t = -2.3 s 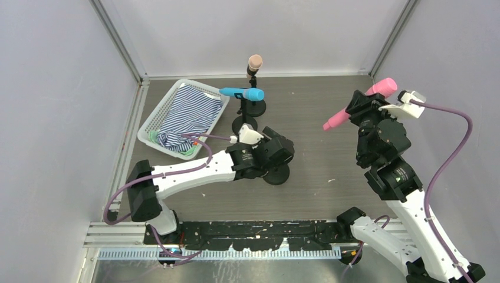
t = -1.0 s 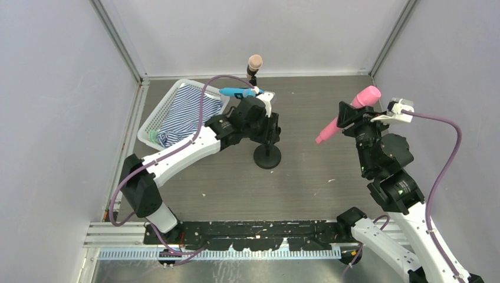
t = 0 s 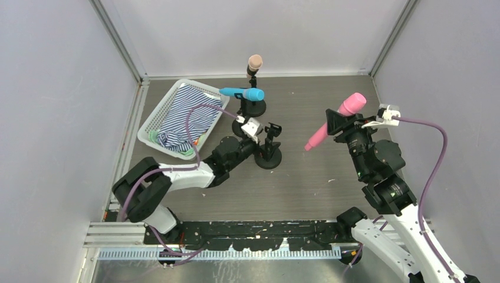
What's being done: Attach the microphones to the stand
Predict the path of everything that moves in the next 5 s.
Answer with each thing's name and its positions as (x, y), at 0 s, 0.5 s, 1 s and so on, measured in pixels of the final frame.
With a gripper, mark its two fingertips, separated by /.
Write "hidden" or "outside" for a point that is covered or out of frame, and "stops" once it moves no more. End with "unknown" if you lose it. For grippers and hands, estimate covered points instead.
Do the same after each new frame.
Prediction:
pink microphone: (337, 120) (336, 122) (333, 123) (328, 121) (318, 115) (307, 112) (301, 115) (297, 123) (297, 128) stops
black microphone stand: (269, 149) (269, 149) (269, 150) (270, 157) (271, 162) (274, 165) (276, 166) (278, 166) stops
robot's left gripper: (264, 129)/(280, 142) (269, 127)/(280, 134) (277, 128)/(281, 132) (277, 136)/(281, 139) (276, 142)/(280, 145) (280, 145)/(284, 148) (281, 145)/(286, 148) (281, 145)/(285, 147) (282, 144)/(287, 146) (283, 143)/(288, 145) (288, 142)/(292, 144)
robot's right gripper: (328, 110)/(338, 111) (327, 111)/(336, 112) (325, 112)/(334, 113) (320, 112)/(329, 111) (306, 107)/(315, 103) (297, 103)/(306, 98) (287, 111)/(295, 106) (283, 120)/(290, 113) (285, 126)/(293, 120) (287, 130)/(295, 124) (284, 125)/(293, 119)

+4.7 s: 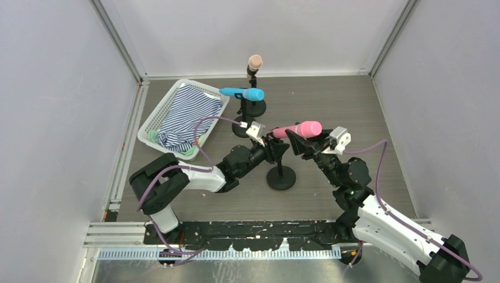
pink microphone: (298, 131) (297, 126) (297, 123) (296, 121) (293, 122) (290, 121) (288, 121) (288, 127) (291, 137) (292, 142) (291, 143)
black microphone stand: (280, 167) (282, 166) (282, 166) (282, 166) (282, 166) (281, 166) (280, 167) (278, 170) (276, 174) (275, 173) (272, 172)
robot's left gripper: (285, 142)/(289, 145) (288, 142)/(292, 144) (287, 141)/(292, 143) (285, 141)/(290, 143) (283, 140)/(288, 142) (283, 141)/(288, 143) (282, 142)/(287, 144) (284, 149)/(288, 152) stops
robot's right gripper: (286, 130)/(294, 124) (285, 124)/(294, 119) (284, 123)/(292, 118) (282, 122)/(290, 117) (279, 122)/(287, 118) (275, 123)/(283, 119) (271, 123)/(279, 119) (275, 131)/(282, 127) (284, 144)/(297, 136) (296, 143)/(310, 137) (290, 146)/(305, 143)

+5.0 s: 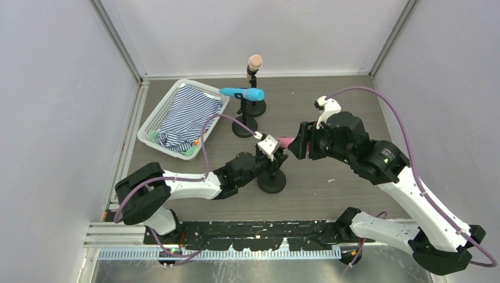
pink microphone: (291, 143) (290, 143) (288, 140) (284, 137) (281, 136) (280, 138) (267, 134) (245, 122) (228, 111) stops
black microphone stand: (272, 172) (271, 171) (269, 170) (268, 168) (268, 168) (268, 169) (260, 162) (245, 149) (231, 138) stops
robot's left gripper: (282, 149)/(286, 153) (281, 149)/(285, 153) (279, 148)/(284, 152) (277, 145)/(281, 149) (276, 146)/(281, 149) (276, 147)/(281, 150) (274, 151)/(279, 154) (246, 129)/(252, 132) (225, 118)/(237, 121) (206, 131)/(229, 133) (191, 147)/(214, 145)
robot's right gripper: (290, 146)/(305, 144) (291, 146)/(306, 143) (287, 144)/(299, 141) (281, 142)/(294, 139) (276, 142)/(288, 138) (272, 142)/(283, 138) (280, 135)/(300, 127) (289, 139)/(308, 130) (289, 141)/(308, 132) (287, 143)/(309, 137) (302, 136)/(325, 139)

